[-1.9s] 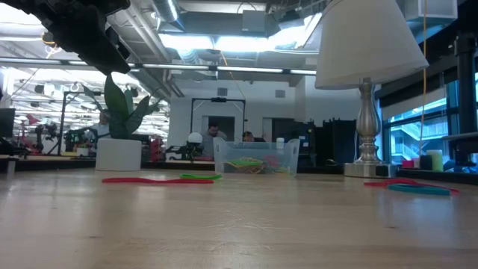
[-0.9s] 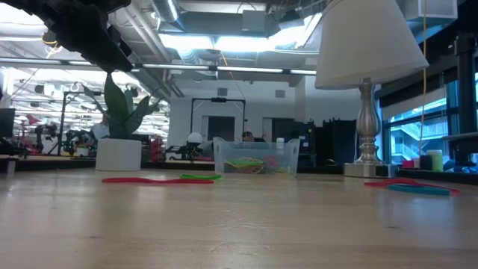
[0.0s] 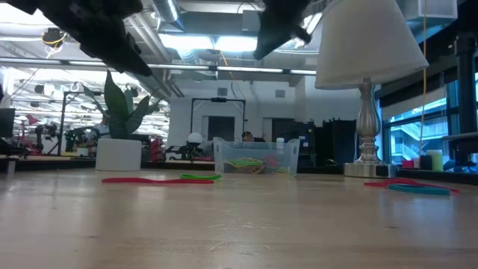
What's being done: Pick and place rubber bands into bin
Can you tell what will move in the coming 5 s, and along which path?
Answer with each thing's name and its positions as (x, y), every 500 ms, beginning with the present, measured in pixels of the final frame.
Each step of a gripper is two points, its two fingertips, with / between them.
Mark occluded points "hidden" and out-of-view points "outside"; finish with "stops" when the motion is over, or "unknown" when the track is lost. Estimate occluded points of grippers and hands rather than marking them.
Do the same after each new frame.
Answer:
large teal rubber band: (245, 79) (247, 104) (249, 129) (250, 150) (251, 155) (252, 160) stops
robot's left gripper: (150, 74)/(150, 74) (164, 88)/(164, 88) (166, 90)/(166, 90) (165, 90)/(165, 90) (160, 89)/(160, 89) (158, 91)/(158, 91) (157, 72)/(157, 72) (160, 60)/(160, 59) (77, 86)/(77, 85) outside outside
robot's right gripper: (255, 58)/(255, 58) (252, 103)/(252, 103) (255, 154)/(255, 154) (249, 130)/(254, 132) (247, 126)/(256, 130) (253, 129)/(259, 131) (240, 106)/(240, 106) (287, 75)/(287, 75) (369, 89)/(369, 90) (374, 95)/(374, 96) (374, 94)/(374, 95)

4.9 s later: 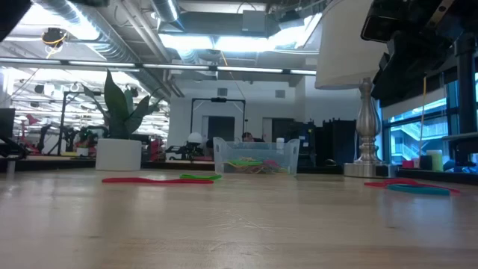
black rubber band: hidden hidden (66, 141) (166, 108) (236, 109) (240, 142) (239, 155) stops
robot's left gripper: outside outside outside (202, 103)/(202, 103) (251, 99)/(251, 99) (241, 149)/(241, 149) (234, 153)/(234, 154) (235, 128)/(239, 127) (250, 106)/(250, 106) (221, 95)/(221, 95) (167, 96)/(167, 96)
robot's right gripper: (374, 94)/(374, 95) (374, 95)/(374, 95) (374, 95)/(374, 95) (368, 95)/(367, 95) (346, 98)/(346, 98) (338, 102)/(338, 102) (337, 103)/(337, 103) (336, 102)/(337, 102) (336, 101)/(336, 101) (339, 109)/(340, 109) (378, 143)/(378, 143)

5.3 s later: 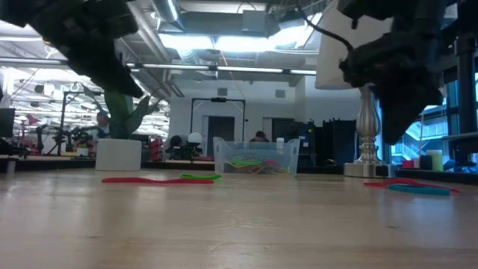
small teal rubber band: (418, 190) (418, 190) (418, 190) (359, 124) (285, 97) (263, 123) (271, 156) stops
robot's left gripper: (143, 96)/(143, 96) (120, 83)/(120, 83) (116, 79)/(116, 79) (120, 75)/(120, 75) (125, 72)/(125, 72) (136, 73)/(136, 73) (136, 74)/(136, 73) (134, 72)/(134, 72) (131, 73)/(131, 73) (125, 89)/(125, 88) (151, 124)/(149, 122)
robot's right gripper: (389, 145)/(389, 145) (402, 178)/(409, 177) (403, 202)/(405, 201) (349, 117)/(349, 118) (268, 85)/(268, 85) (260, 121)/(260, 121) (266, 154)/(268, 154) (269, 144)/(277, 145) (260, 105)/(264, 107) (331, 102)/(331, 103) (372, 105)/(372, 105)

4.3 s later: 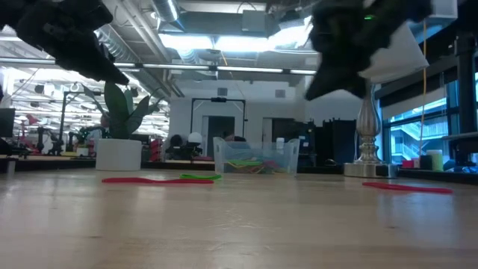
red rubber band: (158, 181) (158, 181) (158, 181) (170, 167) (207, 122) (251, 91) (261, 132) (261, 154) (263, 161) stops
robot's left gripper: (128, 82)/(128, 82) (146, 97)/(145, 97) (137, 171)/(132, 174) (121, 192)/(121, 192) (192, 95)/(192, 95) (238, 69)/(238, 69) (256, 116)/(257, 116) (253, 143)/(253, 144) (262, 115)/(263, 116) (261, 106)/(261, 106) (212, 110)/(212, 110)
robot's right gripper: (303, 98)/(303, 99) (359, 106)/(359, 107) (379, 105)/(379, 106) (383, 102)/(383, 103) (383, 102)/(382, 104) (382, 102)/(382, 104) (379, 102)/(379, 104) (370, 102)/(370, 103) (370, 102)/(370, 103) (368, 99)/(368, 100) (367, 78)/(367, 78)

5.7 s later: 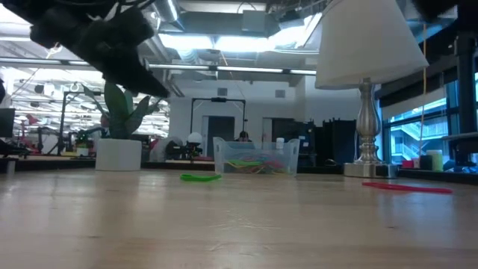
red rubber band: hidden hidden hidden hidden (382, 135) (300, 123) (241, 94) (232, 143) (240, 156) stops
robot's left gripper: (169, 95)/(169, 95) (140, 98)/(140, 98) (139, 98)/(139, 98) (139, 98)/(139, 98) (140, 97)/(140, 97) (152, 89)/(152, 89) (158, 89)/(158, 89) (158, 90)/(158, 90) (158, 90)/(158, 90) (157, 89)/(157, 89) (146, 94)/(146, 94)
robot's right gripper: outside outside outside outside outside (294, 83)/(294, 83) (241, 68)/(241, 68) (232, 129)/(232, 129) (233, 135)/(236, 135) (236, 113)/(242, 115) (226, 85)/(228, 88)

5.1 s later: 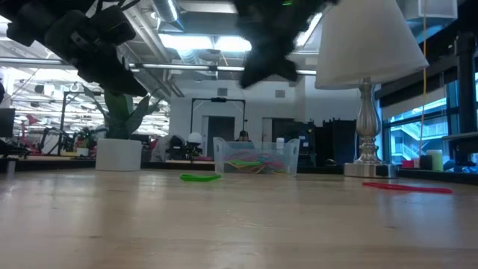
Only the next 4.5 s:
green rubber band: (201, 177) (201, 177) (201, 177) (201, 177) (204, 165) (226, 130) (259, 103) (266, 144) (266, 158) (266, 158)
robot's left gripper: (146, 94)/(146, 94) (164, 85)/(164, 85) (212, 110)/(213, 109) (202, 166)/(206, 168) (197, 180)/(198, 180) (223, 117)/(223, 117) (257, 93)/(257, 93) (264, 137)/(265, 138) (261, 122)/(266, 121) (270, 110)/(270, 110)
robot's right gripper: (237, 85)/(239, 88) (362, 79)/(362, 83) (416, 84)/(415, 85) (427, 95)/(425, 96) (428, 95)/(426, 97) (421, 95)/(419, 96) (401, 94)/(400, 95) (389, 94)/(389, 95) stops

